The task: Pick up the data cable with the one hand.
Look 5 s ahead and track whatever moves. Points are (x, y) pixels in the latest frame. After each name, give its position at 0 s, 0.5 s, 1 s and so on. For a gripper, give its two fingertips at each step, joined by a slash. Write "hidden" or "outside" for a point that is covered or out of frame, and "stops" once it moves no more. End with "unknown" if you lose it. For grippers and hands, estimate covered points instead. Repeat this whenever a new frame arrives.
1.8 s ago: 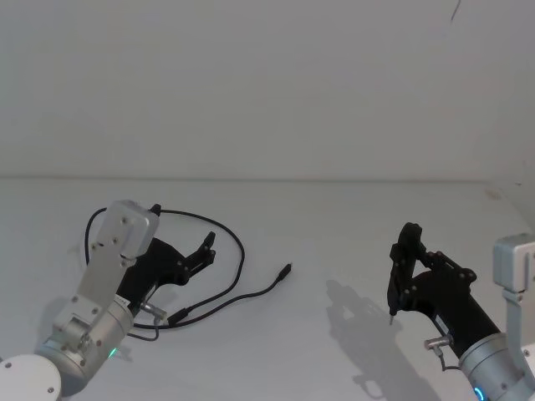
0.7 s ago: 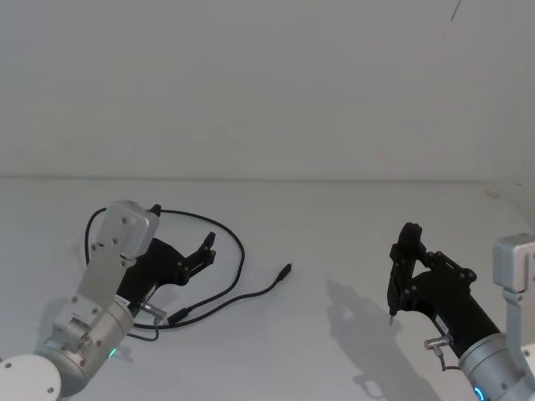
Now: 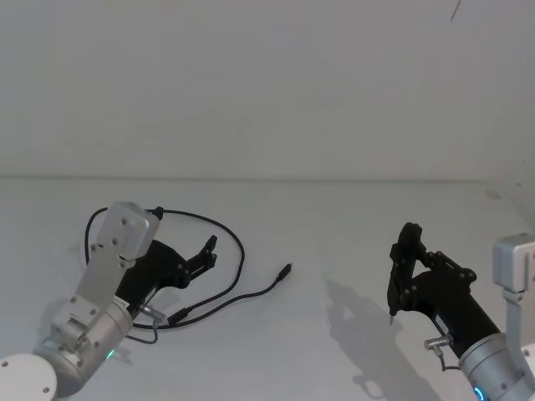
black data cable: (184, 268) (184, 268) (184, 268) (184, 268) (184, 266) (184, 264) (184, 264) (184, 265) (186, 269) (187, 284) (184, 291)
robot's left gripper: (163, 206)/(215, 236) (176, 236)/(222, 271) (186, 289)/(222, 329) (197, 312)/(226, 356) (205, 303)/(233, 346) (216, 298)/(244, 340) (225, 295)/(247, 325) (235, 302)/(243, 313) (240, 307)/(242, 309) (236, 337)/(237, 340) (219, 346)/(221, 349)

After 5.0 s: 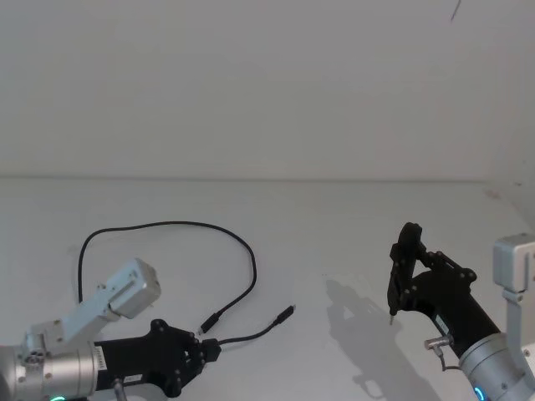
black electric screwdriver: (402, 268) (401, 266) (396, 245) (375, 229) (351, 228) (332, 228) (324, 223) (323, 223) (326, 223) (331, 228) (330, 229)
robot's left gripper: (219, 346)/(221, 349) (214, 329)/(216, 333) (217, 326)/(219, 329) stops
robot's right gripper: (397, 244)/(413, 240) (397, 242)/(413, 238) (396, 220)/(412, 217) (376, 201)/(391, 198) (349, 201)/(363, 199) (331, 202)/(344, 199) (324, 199)/(337, 197) (321, 201)/(334, 199) (326, 203)/(338, 200) (331, 204)/(344, 201) (330, 205)/(343, 202)

